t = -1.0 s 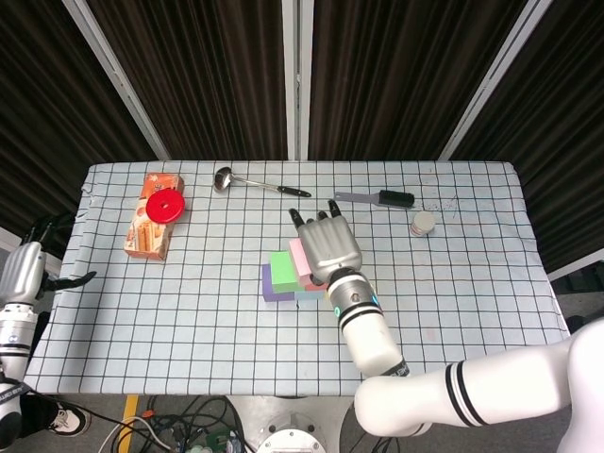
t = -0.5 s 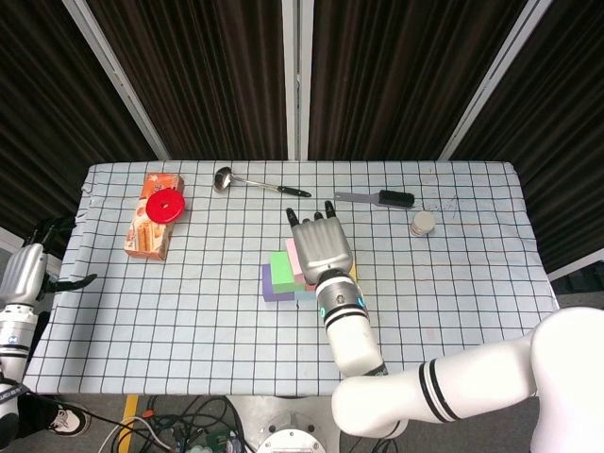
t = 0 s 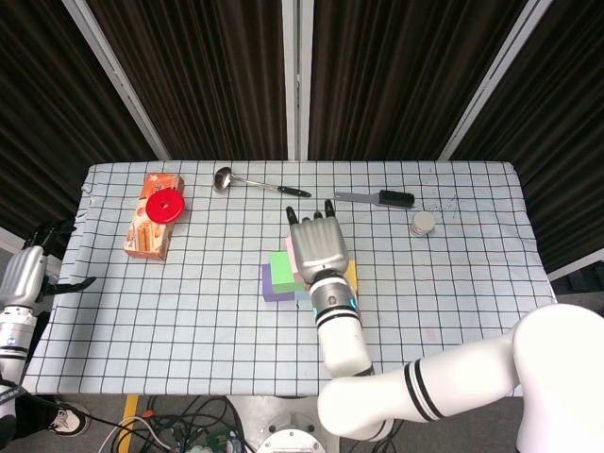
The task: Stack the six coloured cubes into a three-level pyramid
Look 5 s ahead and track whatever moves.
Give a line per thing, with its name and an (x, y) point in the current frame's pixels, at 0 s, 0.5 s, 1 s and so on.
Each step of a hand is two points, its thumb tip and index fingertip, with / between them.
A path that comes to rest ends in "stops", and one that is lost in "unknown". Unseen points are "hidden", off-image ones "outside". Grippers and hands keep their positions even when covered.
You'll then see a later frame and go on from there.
left robot hand: (96, 277)/(76, 227) (94, 278)/(75, 229) (94, 280)/(75, 231) (93, 280)/(74, 232) (92, 280)/(74, 232) (92, 280)/(74, 232) (93, 280)/(74, 232) (95, 281)/(76, 233) (100, 281)/(82, 232) (106, 281)/(89, 230) (107, 283)/(91, 232)
right robot hand: (309, 277)/(288, 207) (308, 276)/(288, 205) (307, 277)/(287, 208) (307, 277)/(288, 208) (308, 279)/(288, 210) (308, 280)/(289, 210) (310, 281)/(290, 210) (313, 281)/(289, 209) (323, 278)/(294, 210) (337, 277)/(308, 212) (326, 277)/(294, 215)

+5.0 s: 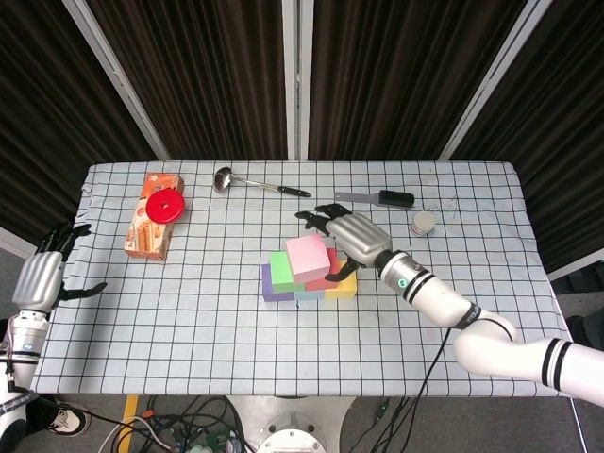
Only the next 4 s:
right robot hand: (326, 277)/(294, 215) (318, 266)/(294, 200) (318, 265)/(299, 197) (316, 268)/(301, 200) (315, 270)/(297, 203) (314, 272)/(294, 206) stops

